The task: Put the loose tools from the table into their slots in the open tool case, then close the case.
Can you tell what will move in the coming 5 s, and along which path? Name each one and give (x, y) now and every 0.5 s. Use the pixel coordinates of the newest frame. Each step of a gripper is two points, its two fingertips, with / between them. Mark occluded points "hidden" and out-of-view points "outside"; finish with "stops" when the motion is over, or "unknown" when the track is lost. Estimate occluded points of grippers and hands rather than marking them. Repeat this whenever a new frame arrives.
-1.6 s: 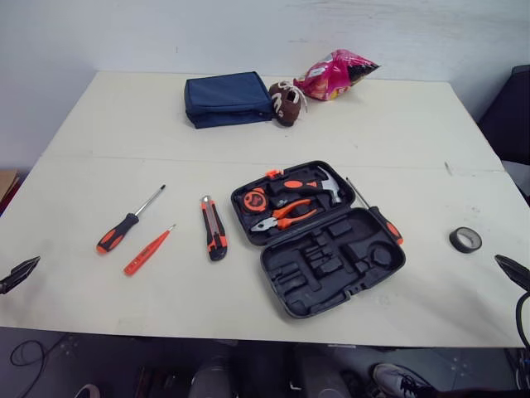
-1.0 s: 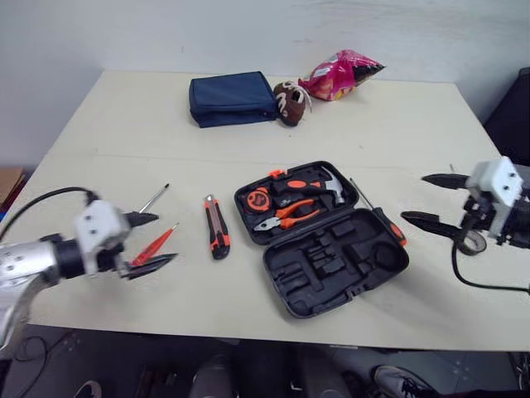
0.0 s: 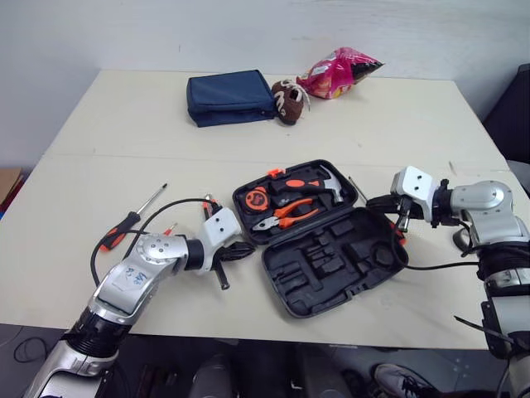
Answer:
black plastic tool case: (317, 238) (313, 242) (308, 247) (298, 257) stops
black and orange screwdriver: (131, 220) (131, 220) (131, 220) (131, 220) (131, 220) (131, 220) (131, 220) (131, 220) (131, 220) (137, 215) (185, 205)
left gripper: (253, 245)/(256, 250) (252, 244)/(254, 248) (249, 242)/(251, 246) (240, 239)/(241, 243) (162, 218)/(166, 226) (21, 228)/(45, 244) (34, 229)/(62, 249) (74, 227)/(102, 247) (112, 222)/(137, 236) (127, 217)/(142, 229) (168, 206)/(177, 221)
right gripper: (367, 201)/(366, 206) (361, 212)/(361, 217) (356, 224)/(356, 229) (353, 245)/(353, 250) (422, 240)/(414, 257) (517, 258)/(491, 282) (495, 240)/(467, 270) (450, 222)/(425, 259) (397, 229)/(378, 276) (393, 227)/(374, 275) (396, 228)/(379, 274)

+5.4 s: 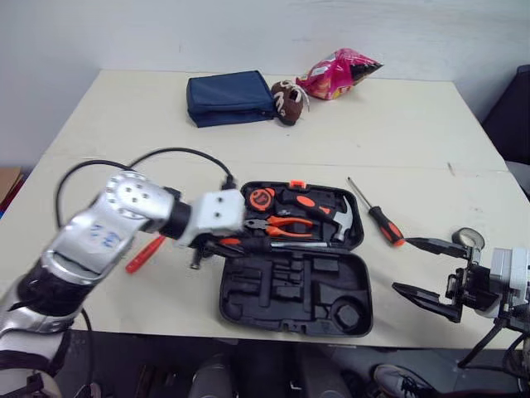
black and orange screwdriver: (269, 245) (273, 251) (277, 257) (281, 258) (285, 259) (288, 260) stops
left gripper: (246, 240)/(247, 254) (253, 245)/(252, 258) (260, 250)/(258, 263) (265, 251)/(262, 264) (274, 250)/(270, 265) (278, 252)/(277, 256) (283, 254)/(281, 259) (289, 258)/(288, 263) (280, 252)/(278, 258) (186, 214)/(194, 230) (57, 208)/(90, 231)
right gripper: (405, 240)/(392, 284) (404, 241)/(391, 287) (403, 243)/(389, 290) (403, 247)/(390, 295) (402, 250)/(391, 298) (406, 256)/(394, 301) (407, 256)/(394, 300) (408, 253)/(394, 297) (420, 249)/(401, 289) (484, 252)/(457, 285) (519, 271)/(507, 300)

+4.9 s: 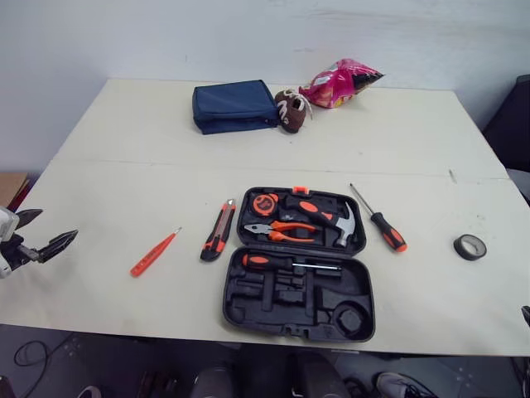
black and orange screwdriver: (378, 214) (378, 214) (378, 214) (377, 213) (355, 217) (309, 263) (307, 278) (312, 274) (312, 277) stops
left gripper: (43, 210)/(78, 231) (113, 202)/(136, 235) (183, 201)/(195, 245) (226, 207)/(232, 258) (224, 213)/(227, 267) (212, 238)/(209, 294) (210, 246)/(207, 301) (210, 245)/(208, 300) (209, 245)/(208, 299) (207, 245)/(208, 299) (214, 241)/(214, 295)
right gripper: (528, 278)/(522, 308) (473, 243)/(450, 265) (424, 222)/(395, 239) (400, 222)/(377, 236) (378, 225)/(367, 239) (337, 260)/(333, 281) (335, 270)/(332, 289) (339, 267)/(336, 286) (342, 262)/(342, 288) (345, 257)/(348, 291) (316, 271)/(316, 282)

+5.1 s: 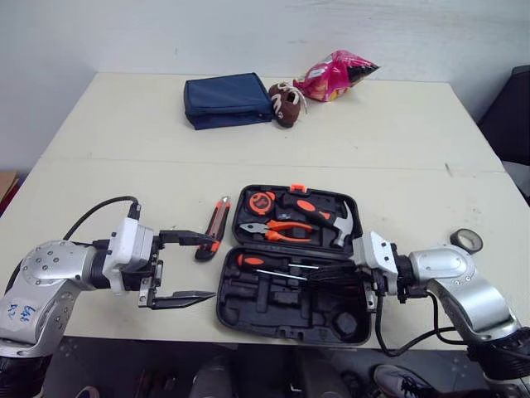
orange voltage tester pen: (149, 252) (149, 252) (149, 252) (149, 252) (149, 252) (149, 252) (149, 252) (149, 252) (164, 232) (220, 259) (254, 284)
left gripper: (216, 240)/(216, 294) (217, 240)/(218, 293) (197, 232)/(203, 280) (107, 218)/(128, 253) (3, 238)/(41, 257) (30, 244)/(66, 265) (108, 243)/(137, 262) (133, 247)/(159, 265) (154, 231)/(169, 242) (213, 254)/(213, 266) (248, 275)/(244, 290)
right gripper: (309, 274)/(308, 280) (302, 278)/(301, 284) (317, 266)/(322, 275) (408, 249)/(399, 275) (528, 271)/(502, 298) (502, 262)/(472, 293) (413, 242)/(394, 289) (385, 241)/(371, 294) (381, 242)/(368, 294) (381, 254)/(374, 307) (382, 266)/(379, 320)

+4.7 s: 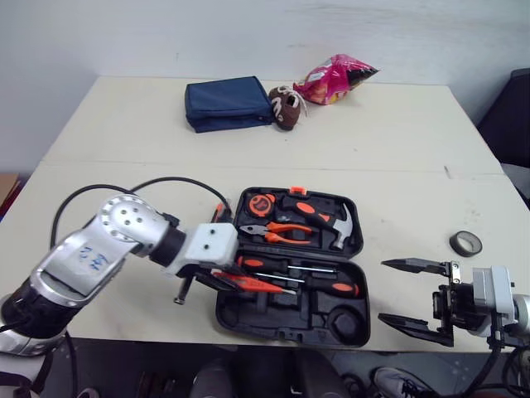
orange voltage tester pen: (252, 284) (256, 284) (260, 284) stops
left gripper: (245, 274)/(241, 289) (250, 276)/(247, 290) (255, 277)/(252, 291) (259, 278)/(258, 291) (263, 280)/(261, 289) (267, 281)/(265, 288) (271, 283)/(270, 288) (204, 264)/(214, 273) (100, 233)/(128, 249) (95, 216)/(128, 237) (174, 219)/(204, 236)
right gripper: (381, 263)/(378, 316) (383, 269)/(380, 322) (385, 275)/(381, 328) (387, 279)/(383, 333) (387, 279)/(383, 333) (387, 279)/(384, 333) (389, 282)/(385, 335) (436, 279)/(421, 323) (503, 268)/(472, 301) (479, 243)/(449, 278) (417, 234)/(396, 274)

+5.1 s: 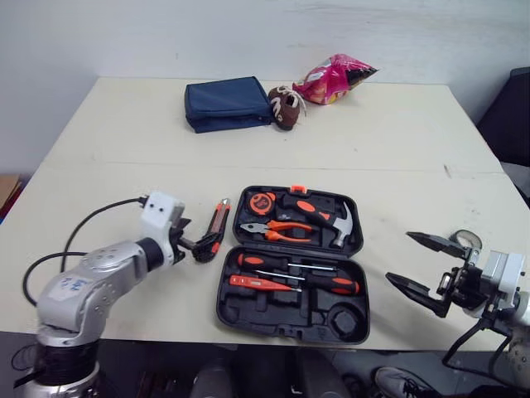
orange and black utility knife: (214, 229) (214, 229) (208, 226) (223, 237) (255, 283) (277, 309) stops
left gripper: (190, 220)/(220, 236) (207, 230)/(233, 240) (200, 227)/(220, 236) (214, 233)/(219, 253) (241, 276)/(237, 297) (261, 302)/(257, 320) (264, 304)/(260, 323) (276, 289)/(265, 331) (278, 301)/(274, 316) (287, 311)/(286, 316) (291, 312)/(290, 317)
right gripper: (406, 233)/(386, 274) (403, 234)/(383, 275) (374, 232)/(358, 281) (364, 237)/(352, 290) (368, 247)/(360, 299) (373, 257)/(368, 308) (392, 281)/(386, 330) (403, 297)/(398, 343) (406, 299)/(399, 344) (406, 299)/(398, 343) (399, 293)/(393, 340)

